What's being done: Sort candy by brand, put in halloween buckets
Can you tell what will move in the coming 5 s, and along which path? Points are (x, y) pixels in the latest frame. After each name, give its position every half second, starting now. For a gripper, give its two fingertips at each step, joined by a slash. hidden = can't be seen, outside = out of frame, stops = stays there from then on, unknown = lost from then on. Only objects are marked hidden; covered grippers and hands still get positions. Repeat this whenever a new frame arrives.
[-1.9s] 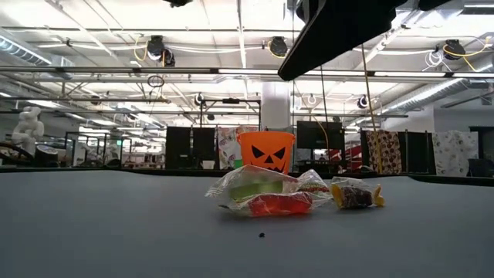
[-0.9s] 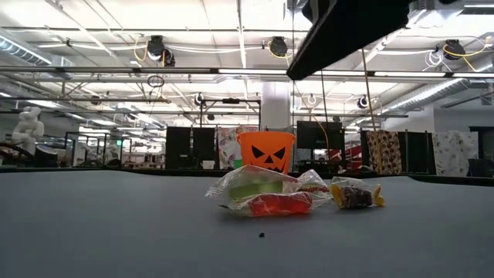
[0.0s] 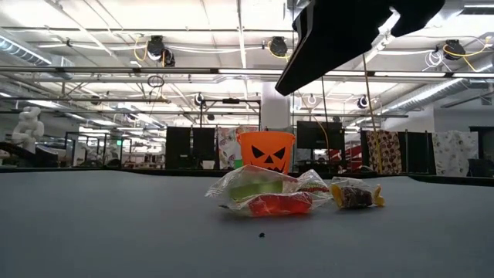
robot's left gripper: outside outside outside (163, 24)/(161, 25) (175, 51)/(170, 51) (183, 55)/(179, 53) (186, 54)/(182, 52) (186, 54)/(182, 52) (186, 54)/(182, 52) (189, 51)/(185, 49) (189, 51)/(185, 49)
robot's right gripper: (282, 92)/(280, 91) (301, 105)/(297, 104) (262, 102)/(258, 105) (261, 136)/(257, 137) (290, 171)/(283, 169) (275, 176)/(269, 173) (273, 175)/(269, 173) (271, 162)/(271, 162) (300, 26)/(300, 26) outside outside

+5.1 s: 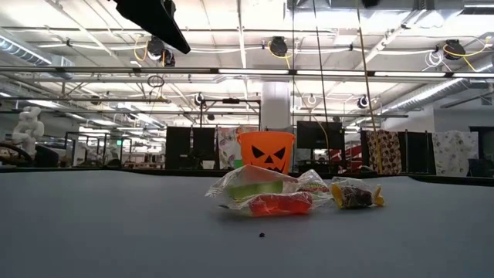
green candy with yellow wrapper ends: hidden hidden hidden hidden hidden hidden hidden hidden hidden (211, 113) (199, 50)
robot's left gripper: (189, 51)/(185, 49) (195, 49)/(193, 45) (208, 85)/(204, 87) (218, 81)/(217, 87) (220, 86)/(211, 85) (229, 105)/(221, 103) (236, 164)/(223, 165) (240, 192)/(226, 193) (232, 194)/(227, 194) (218, 105)/(214, 103) outside
robot's right gripper: outside outside outside outside outside (332, 80)/(332, 75) (334, 97)/(332, 90) (333, 96)/(331, 89) stops

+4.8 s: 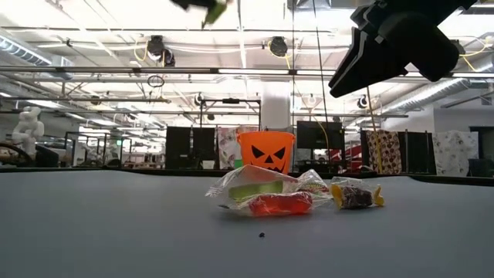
green candy with yellow wrapper ends: (215, 12) (176, 108) (142, 174) (127, 187) (127, 187) (127, 187) (121, 187) (116, 186) (111, 186) (111, 187) (100, 173)
robot's left gripper: (218, 10)/(216, 7) outside (184, 16)/(185, 16) (143, 104)/(140, 101) (128, 174)/(128, 174) (134, 172)/(136, 171) (136, 170)/(141, 169) (131, 169)/(140, 167) (127, 191)/(136, 192) (111, 196)/(117, 198) (106, 198)/(107, 198)
robot's right gripper: (332, 95)/(331, 88) (330, 93)/(329, 87) (329, 93)/(328, 86) (323, 91)/(322, 86) (319, 90)/(318, 85) stops

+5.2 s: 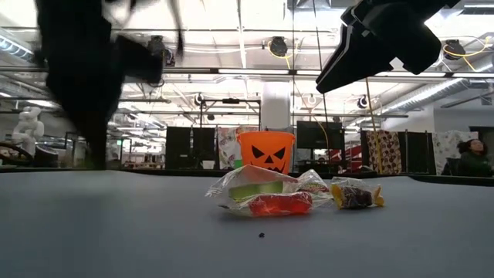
green candy with yellow wrapper ends: (93, 164) hidden hidden hidden hidden hidden (66, 178) hidden hidden hidden hidden
robot's left gripper: (105, 167)/(106, 167) outside outside outside outside outside outside outside outside outside outside
robot's right gripper: (319, 90)/(318, 85) (319, 90)/(318, 85) (319, 90)/(318, 85) (204, 28)/(207, 36) (110, 26)/(119, 43) outside/(58, 15) outside (54, 46)/(56, 48) (87, 46)/(93, 59) (223, 82)/(221, 90) (290, 62)/(286, 67)

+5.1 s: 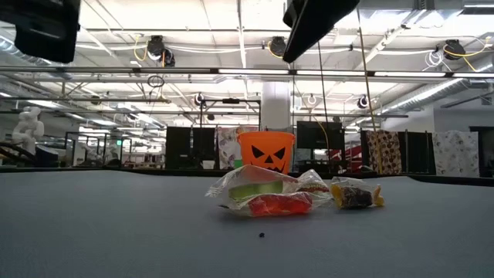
green candy with yellow wrapper ends: hidden hidden hidden hidden hidden hidden hidden hidden (90, 195) (167, 188) (186, 186)
robot's right gripper: (291, 55)/(287, 60) (293, 44)/(289, 49) (288, 38)/(284, 44) outside outside outside outside outside (19, 206)/(38, 200) (197, 114)/(197, 114) outside

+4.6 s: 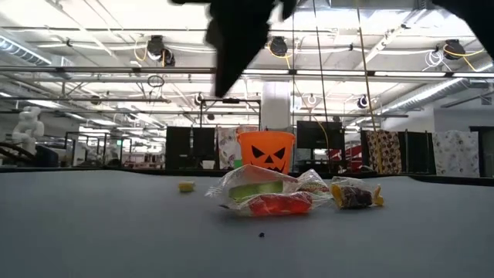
green candy with yellow wrapper ends: (186, 186) (186, 186) (186, 186) (186, 186) (186, 186) (185, 186) (185, 179) (186, 134) (159, 6) hidden hidden
robot's left gripper: outside outside (202, 99)/(183, 103) (199, 168)/(175, 172) (200, 185)/(174, 188) (191, 189)/(177, 190) (188, 190)/(176, 190) (190, 136)/(179, 138) (171, 11)/(164, 10) outside outside
robot's right gripper: (223, 95)/(221, 96) outside outside outside/(352, 0) outside outside outside outside outside outside outside

